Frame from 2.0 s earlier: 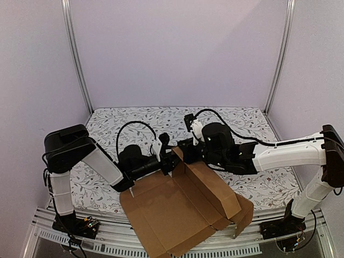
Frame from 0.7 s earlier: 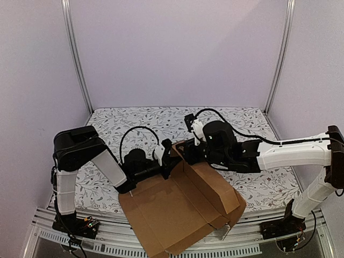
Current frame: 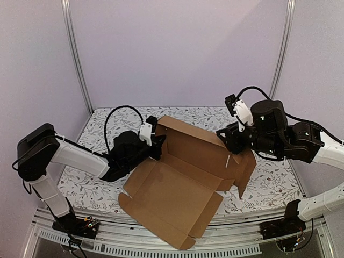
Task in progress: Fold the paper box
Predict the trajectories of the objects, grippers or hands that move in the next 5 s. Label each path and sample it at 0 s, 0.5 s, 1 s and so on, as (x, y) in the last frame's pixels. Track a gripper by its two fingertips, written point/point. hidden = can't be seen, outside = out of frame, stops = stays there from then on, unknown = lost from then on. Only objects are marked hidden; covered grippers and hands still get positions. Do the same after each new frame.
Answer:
brown cardboard box: (184, 176) (181, 179) (178, 182) (175, 184) (174, 185) (175, 179) (175, 166) (174, 152) (171, 149) (168, 147) (167, 150)
robot's left gripper: (164, 135)/(164, 136) (154, 143)/(154, 143) (145, 151)/(145, 151) (145, 153)/(145, 153) (146, 154)/(146, 154) (147, 152)/(147, 152) (148, 149)/(148, 149) (152, 145)/(152, 145) (153, 143)/(153, 143) (151, 141)/(151, 141) (148, 133)/(148, 133)
robot's right gripper: (217, 133)/(226, 128) (239, 127)/(239, 127) (232, 134)/(232, 134) (212, 147)/(212, 147) (202, 142)/(202, 142) (201, 142)/(201, 142) (217, 148)/(217, 148) (221, 153)/(221, 153) (216, 135)/(216, 135) (205, 134)/(205, 134) (209, 149)/(210, 148)

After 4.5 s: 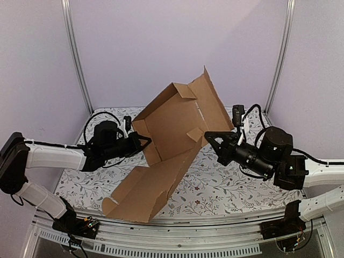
brown cardboard box: (168, 148) (167, 150) (166, 152) (165, 151) (164, 148) (165, 145) (166, 142) (167, 140) (158, 138) (156, 149) (158, 155)
robot's left gripper: (151, 140)/(151, 140) (148, 132)/(148, 132) (138, 123)/(138, 123) (128, 120)/(128, 120) (127, 119)/(127, 119) (128, 121)/(128, 121) (133, 119)/(134, 119) (142, 118)/(142, 118) (144, 120)/(144, 120) (144, 124)/(144, 124) (143, 126)/(143, 126)
robot's right gripper: (205, 135)/(205, 135) (210, 149)/(211, 149) (215, 155)/(226, 151) (198, 159)/(212, 158) (190, 166)/(199, 166) (202, 168)/(203, 168) (202, 169)/(202, 169) (192, 178)/(192, 177) (217, 163)/(216, 150) (229, 129)/(229, 112) (189, 126)/(197, 113)

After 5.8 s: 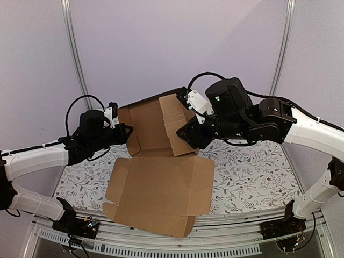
brown cardboard box: (160, 164) (162, 172) (159, 178) (163, 180) (167, 180) (170, 180) (172, 183) (170, 185) (167, 187) (167, 189) (170, 193)
robot's left gripper: (132, 129)/(132, 129) (130, 132)/(131, 132) (127, 137)/(127, 137) (131, 142)/(132, 142) (135, 142)/(136, 142) (138, 147)/(138, 147) (140, 156)/(140, 156) (135, 160)/(146, 162) (126, 161)/(141, 163) (133, 160)/(146, 167) (153, 130)/(159, 133)
robot's right gripper: (178, 133)/(190, 122) (183, 129)/(198, 119) (190, 140)/(200, 133) (197, 142)/(202, 139) (201, 138)/(201, 138) (200, 146)/(200, 146) (201, 153)/(201, 153) (199, 155)/(199, 155) (197, 155)/(197, 155) (190, 154)/(190, 154) (186, 152)/(186, 152)

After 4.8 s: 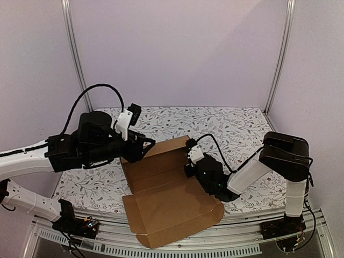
robot's left gripper: (145, 137)/(154, 142) (168, 129)/(172, 131) (180, 133)/(182, 133) (181, 135)/(183, 136) (180, 135)/(182, 135) (180, 135)/(182, 135) (180, 135)/(182, 136) (180, 135)/(182, 136) (181, 136)/(183, 136) stops
robot's right gripper: (187, 153)/(187, 153) (184, 152)/(184, 152) (183, 152)/(183, 152) (181, 157)/(185, 155) (182, 154)/(189, 150) (182, 143)/(183, 143) (180, 145)/(184, 143) (183, 160)/(187, 158) (183, 159)/(184, 159) (182, 155)/(185, 153) (182, 149)/(182, 149)

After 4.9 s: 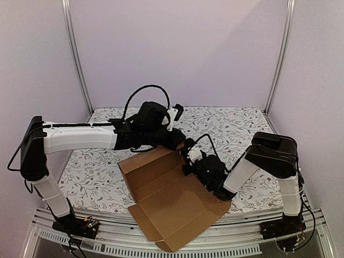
robot's left gripper: (183, 138)/(185, 139) (183, 138)/(185, 139) (183, 138)/(185, 138) (184, 138)/(186, 138) (184, 137)/(186, 138) (183, 137)/(185, 138) (182, 138)/(184, 138) (175, 135)/(184, 139) (185, 133)/(185, 133) (187, 137)/(187, 137) (187, 137)/(187, 137)
robot's right gripper: (182, 149)/(182, 149) (180, 151)/(184, 149) (182, 158)/(185, 157) (183, 159)/(185, 158) (181, 156)/(186, 153) (179, 149)/(184, 146) (181, 146)/(181, 146) (182, 146)/(182, 146) (182, 147)/(182, 147) (181, 149)/(183, 148) (180, 150)/(189, 145)

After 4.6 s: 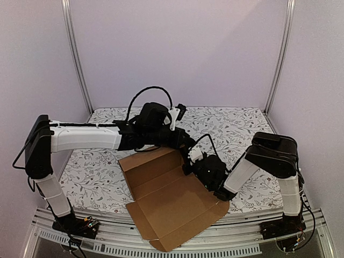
brown cardboard box: (170, 193) (170, 193) (169, 193) (167, 194) (167, 194) (167, 194) (166, 194) (163, 188) (171, 178) (172, 171) (173, 165)
robot's left gripper: (187, 137)/(187, 137) (187, 137)/(187, 137) (184, 136)/(187, 137) (172, 126)/(180, 129) (156, 129)/(165, 133) (141, 139)/(152, 141) (138, 144)/(148, 144) (137, 145)/(147, 145) (139, 151)/(148, 151) (144, 169)/(152, 169) (148, 174)/(156, 174)
robot's right gripper: (181, 149)/(184, 148) (180, 149)/(190, 144) (191, 152)/(207, 142) (207, 157)/(225, 146) (216, 176)/(233, 165) (220, 195)/(236, 191) (216, 205)/(223, 204) (216, 191)/(216, 191) (224, 157)/(224, 157) (220, 127)/(223, 124) (212, 115)/(224, 105)

